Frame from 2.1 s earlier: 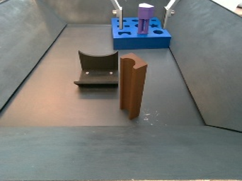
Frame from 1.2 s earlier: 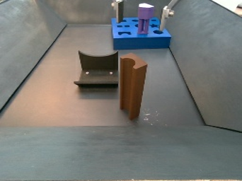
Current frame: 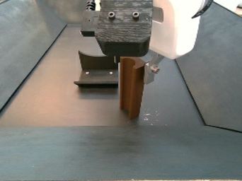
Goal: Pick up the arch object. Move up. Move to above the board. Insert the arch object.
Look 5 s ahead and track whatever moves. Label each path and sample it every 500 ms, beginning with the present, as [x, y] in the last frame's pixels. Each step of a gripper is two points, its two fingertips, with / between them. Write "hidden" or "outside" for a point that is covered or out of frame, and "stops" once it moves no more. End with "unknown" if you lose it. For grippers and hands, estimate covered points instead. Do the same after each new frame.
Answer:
brown arch peg: [132, 86] [132, 86] [129, 85] [129, 81] [131, 75] [135, 61] [148, 38] [143, 13] [139, 5] [137, 1] hidden
gripper: [120, 62]/[147, 79] [120, 67]/[143, 84] [121, 70]/[131, 78] [123, 68]/[134, 76] [123, 64]/[133, 72] [128, 44]/[140, 51] [141, 15]/[156, 21] outside outside outside outside

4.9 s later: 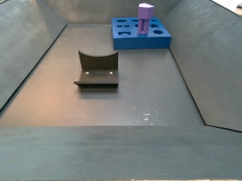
brown arch peg: hidden hidden [124, 1] [119, 4] [122, 8] [124, 12] [126, 13] [127, 13] [126, 15] stops
gripper: outside outside outside outside outside outside [120, 3]/[130, 3] [124, 3]/[134, 2] [120, 4]/[130, 3] [120, 11]/[130, 10] [121, 8]/[131, 8]

